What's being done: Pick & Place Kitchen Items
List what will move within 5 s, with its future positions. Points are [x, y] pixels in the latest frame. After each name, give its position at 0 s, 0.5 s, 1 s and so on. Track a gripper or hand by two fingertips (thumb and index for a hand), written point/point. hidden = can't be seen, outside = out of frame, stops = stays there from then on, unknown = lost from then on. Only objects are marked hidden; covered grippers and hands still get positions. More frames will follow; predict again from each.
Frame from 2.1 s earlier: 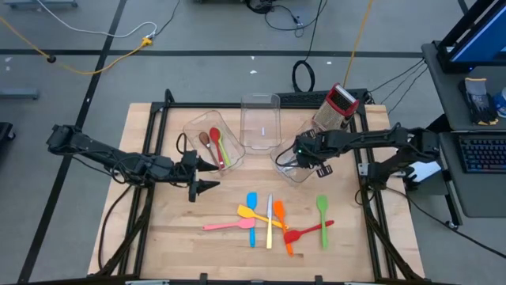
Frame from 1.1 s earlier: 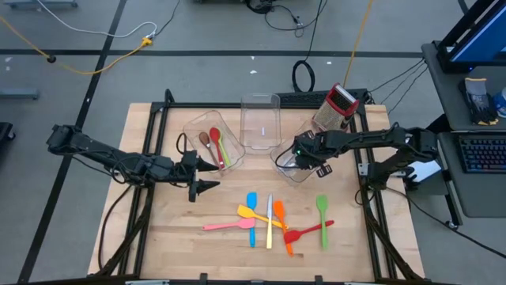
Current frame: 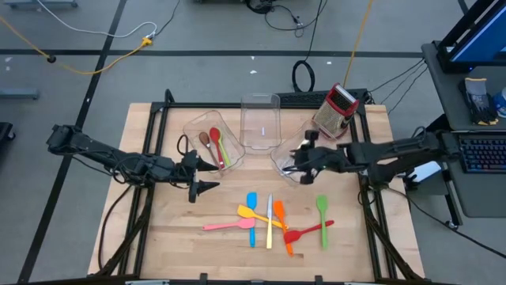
robot's left gripper: [219, 169]/[220, 184] [219, 168]/[220, 184] [218, 173]/[218, 189] [210, 174]/[208, 190] [205, 176]/[201, 192] stops
robot's right gripper: [290, 155]/[290, 152] [278, 179]/[278, 179] [275, 208]/[275, 208] [268, 230]/[268, 230] [270, 234]/[270, 234] [270, 235]/[274, 233] [271, 235]/[276, 233] [263, 239]/[268, 236] [262, 236]/[266, 234] [262, 236]/[266, 234] [259, 231]/[264, 229]

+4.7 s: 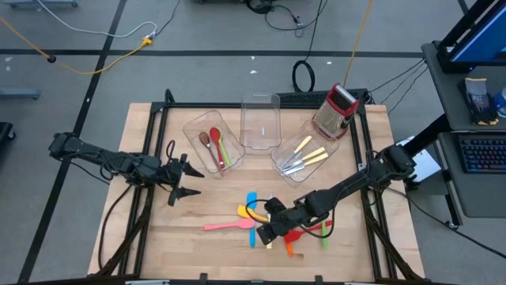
robot's right gripper: [261, 234]/[265, 232] [261, 234]/[266, 232] [266, 237]/[271, 236] [266, 237]/[272, 237] [266, 236]/[271, 235] [266, 236]/[273, 235] [264, 235]/[275, 234] [264, 238]/[275, 237] [261, 238]/[272, 237] [261, 235]/[271, 235] [268, 233]/[272, 233]

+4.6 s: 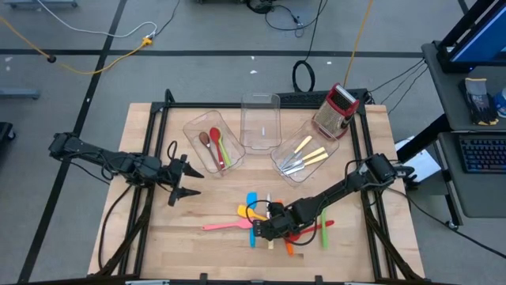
cream-handled table knife: [270, 222] [270, 220] [268, 225] [268, 199] [287, 169] [300, 149] [301, 144] [302, 152] [306, 159] [303, 155] [301, 154]
robot's left gripper: [204, 178]/[201, 193] [204, 178]/[201, 193] [204, 178]/[201, 193] [204, 178]/[201, 193] [204, 172]/[203, 186] stops
robot's right gripper: [261, 235]/[271, 235] [269, 233]/[271, 233] [267, 239]/[270, 239] [268, 215]/[271, 214] [290, 178]/[292, 176] [307, 154]/[308, 151] [312, 139]/[312, 135] [319, 138]/[317, 136] [323, 142]/[321, 140] [315, 148]/[313, 146] [309, 150]/[308, 147]

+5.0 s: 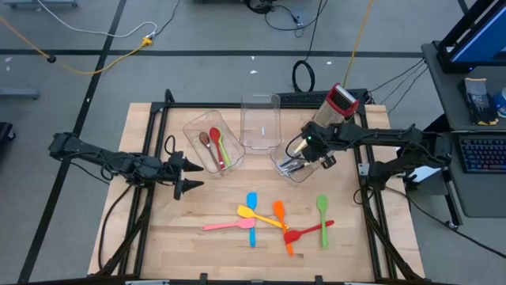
robot's right gripper: [309, 150]/[308, 147] [312, 151]/[310, 147] [304, 144]/[302, 140] [305, 139]/[305, 136] [300, 160]/[301, 159] [301, 190]/[301, 190] [311, 215]/[311, 215] [326, 230]/[326, 230] [331, 230]/[331, 230] [332, 228]/[335, 226] [331, 229]/[336, 226]

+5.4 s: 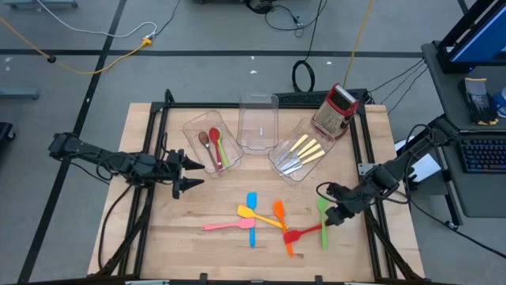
robot's right gripper: [326, 225]/[330, 222] [319, 221]/[325, 219] [315, 226]/[321, 225] [320, 240]/[328, 239] stops

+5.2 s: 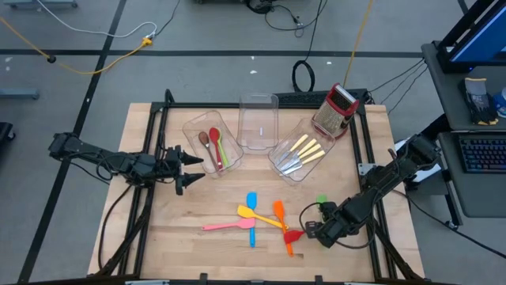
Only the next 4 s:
green spatula: [323, 219] [323, 219] [323, 219] [324, 219] [324, 219] [325, 219] [324, 218] [312, 217] [300, 213]
human hand: outside outside outside [493, 194]/[489, 184] [494, 198]/[493, 190] [496, 197]/[493, 187] [499, 220]/[496, 209] [492, 208]/[495, 191] [482, 208]/[488, 185]
robot's right gripper: [320, 236]/[329, 236] [322, 234]/[330, 234] [321, 232]/[330, 232] [322, 233]/[330, 233] [326, 233]/[328, 233] [325, 233]/[327, 233] [326, 235]/[328, 235] [310, 232]/[312, 233] [294, 224]/[295, 224]

